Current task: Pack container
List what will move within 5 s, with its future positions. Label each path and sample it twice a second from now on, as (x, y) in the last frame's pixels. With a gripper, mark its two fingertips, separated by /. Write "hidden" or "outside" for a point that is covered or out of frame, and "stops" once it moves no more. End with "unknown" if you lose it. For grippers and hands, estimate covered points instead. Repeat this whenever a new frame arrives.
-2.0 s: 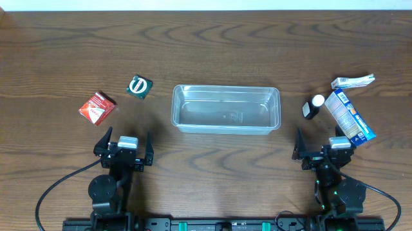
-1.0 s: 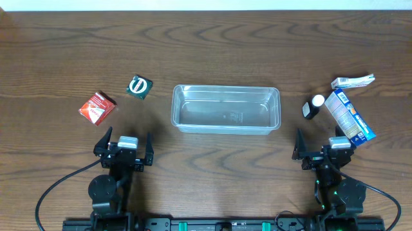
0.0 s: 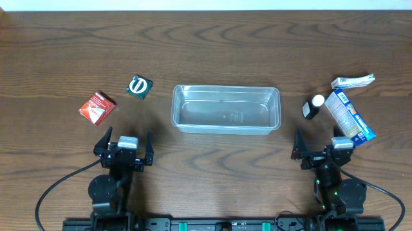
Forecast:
blue and white fever patch box: (350, 117) (350, 117) (350, 117) (350, 117) (350, 117) (350, 118) (349, 120) (351, 126) (333, 72) (264, 81) (248, 101)
robot's right gripper: (299, 129)/(333, 127) (311, 114)/(350, 112) (317, 98)/(355, 97) (335, 108)/(373, 110) (335, 111)/(370, 113) (340, 112)/(370, 115) (339, 118)/(359, 119) (353, 123)/(353, 123) (353, 72)/(353, 72) (255, 82)/(255, 82) (247, 100)/(247, 100)

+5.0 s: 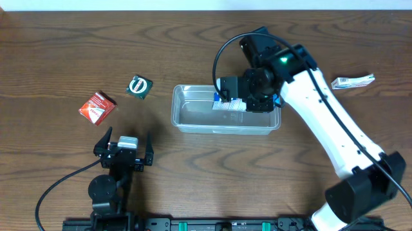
blue and white fever patch box: (248, 101) (241, 100) (243, 96) (249, 98) (248, 99) (248, 99) (248, 99) (248, 99) (248, 101) (248, 105) (245, 110)
robot's right gripper: (247, 100)/(247, 100) (242, 98)/(242, 98) (244, 93)/(244, 93) (250, 95)/(250, 87) (252, 99)/(252, 91) (247, 102)/(248, 94) (244, 96)/(246, 84) (241, 97)/(243, 85) (242, 103)/(244, 91) (246, 110)/(247, 101) (245, 107)/(247, 93)

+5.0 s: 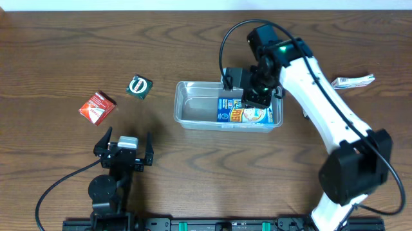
slim white and green box: (353, 81) (353, 81) (353, 81) (353, 81) (353, 81) (353, 81) (353, 81) (352, 78) (348, 62) (343, 45) (274, 68)
robot's right gripper: (245, 107)/(247, 93) (236, 109)/(244, 87) (282, 64)/(315, 56) (351, 54)/(379, 74) (351, 68)/(372, 90) (351, 75)/(365, 90) (350, 73)/(364, 87) (351, 79)/(358, 86) (353, 83)/(353, 84) (345, 54)/(346, 54) (277, 65)/(277, 65)

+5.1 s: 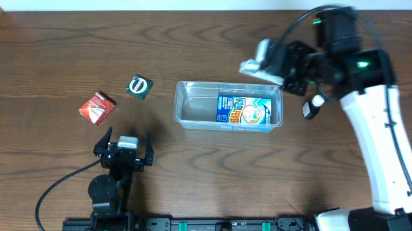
slim white and green box: (263, 73) (256, 87) (254, 92) (252, 96) (251, 99) stops
robot's right gripper: (269, 69)/(269, 69) (257, 84)/(257, 84) (254, 93)/(254, 93) (252, 96)/(252, 92) (253, 94)/(253, 92) (238, 114)/(238, 84) (206, 123)/(207, 89) (255, 76)/(289, 68) (315, 84)/(347, 92) (313, 93)/(332, 99) (311, 95)/(320, 97)

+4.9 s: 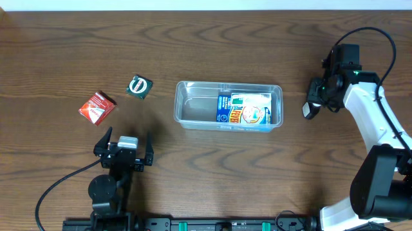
dark bottle with white cap: (313, 107) (311, 107) (311, 107) (311, 107) (312, 107) (293, 83) (234, 85) hidden hidden (211, 101) (211, 102)
robot's right gripper: (310, 95)/(322, 98) (311, 95)/(319, 97) (307, 100)/(322, 103) (310, 102)/(318, 103) (312, 100)/(320, 102) (293, 77)/(302, 77) (233, 80)/(242, 77) (205, 91)/(213, 89) (209, 95)/(217, 93) stops

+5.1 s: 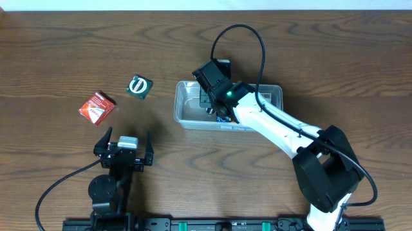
robot's left gripper: (112, 128)/(147, 133) (112, 128)/(147, 133) (112, 128)/(147, 133) (112, 128)/(147, 133) (112, 128)/(147, 133) (112, 128)/(147, 133) (115, 129)/(149, 135) (104, 113)/(141, 117) (97, 111)/(129, 111) (78, 94)/(109, 103) (86, 98)/(111, 111)
robot's right gripper: (209, 93)/(218, 93) (212, 90)/(221, 91) (207, 88)/(219, 88) (202, 84)/(220, 83) (222, 56)/(257, 58) (328, 50)/(360, 68) (344, 62)/(377, 81) stops

